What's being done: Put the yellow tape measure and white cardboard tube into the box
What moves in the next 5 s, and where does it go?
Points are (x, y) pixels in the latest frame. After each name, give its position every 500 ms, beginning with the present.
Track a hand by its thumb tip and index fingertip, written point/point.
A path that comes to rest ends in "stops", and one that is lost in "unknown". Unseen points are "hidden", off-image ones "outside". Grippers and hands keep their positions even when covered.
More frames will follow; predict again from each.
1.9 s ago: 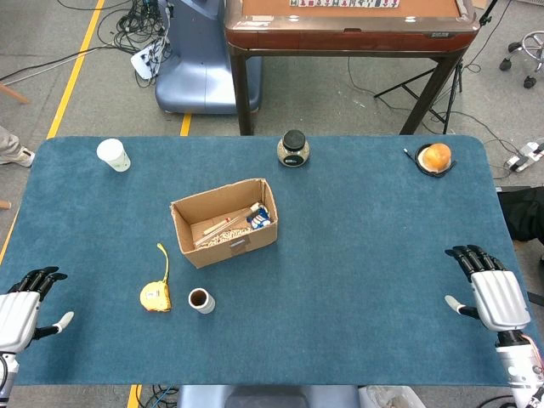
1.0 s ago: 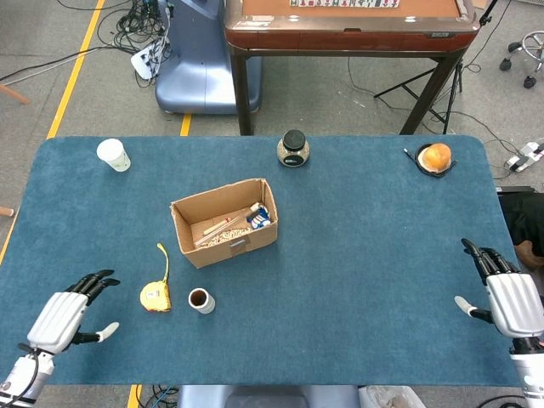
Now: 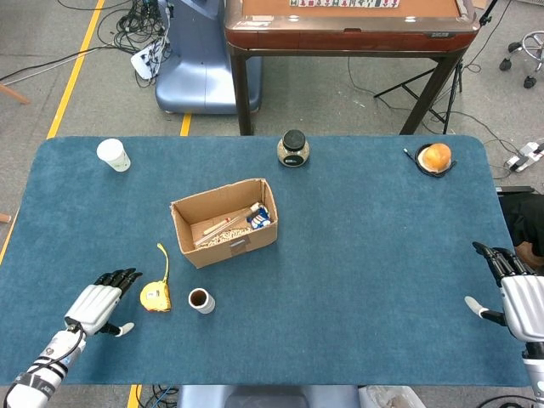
yellow tape measure: (156, 295) (156, 295) (156, 295) (156, 295) (156, 295) (155, 296) (150, 292) (126, 265) (139, 236) (178, 224) (192, 224)
left robot hand: (133, 325)/(142, 274) (145, 322)/(153, 276) (152, 320)/(159, 278) (155, 318)/(162, 278) (158, 314)/(163, 278) (159, 311)/(162, 277) (154, 309)/(156, 273) (132, 283)/(131, 245) (143, 255)/(143, 215) (181, 242)/(185, 201) (195, 242)/(200, 201)

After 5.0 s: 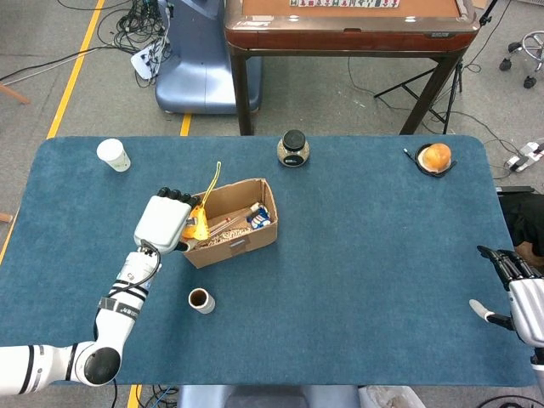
yellow tape measure: (192, 224) (205, 232) (208, 238) stops
left robot hand: (195, 242)/(200, 201) (194, 249)/(203, 201) (183, 271)/(194, 222) (177, 309)/(192, 265) (178, 336)/(197, 295) (181, 330)/(199, 289) (185, 323)/(200, 283) (191, 321)/(205, 283) (197, 319)/(209, 285) (198, 317)/(206, 288) (201, 320)/(204, 294)
right robot hand: (470, 300)/(477, 247) (472, 301)/(479, 247) (473, 301)/(480, 248) (475, 301)/(483, 249) (483, 300)/(494, 248) (489, 299)/(502, 247) stops

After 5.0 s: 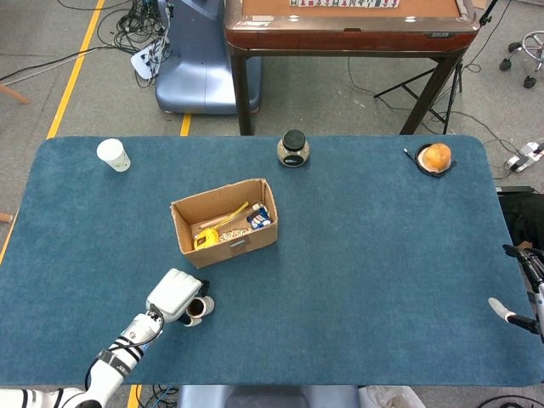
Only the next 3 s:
white cardboard tube: (200, 307) (197, 305) (186, 283) (197, 249) (207, 227) (225, 221) (235, 218)
left robot hand: (201, 320)/(204, 294) (197, 318)/(201, 291) (188, 300)/(190, 270) (200, 264)/(199, 235) (205, 239)/(207, 195) (181, 245)/(185, 187) (134, 275)/(133, 233)

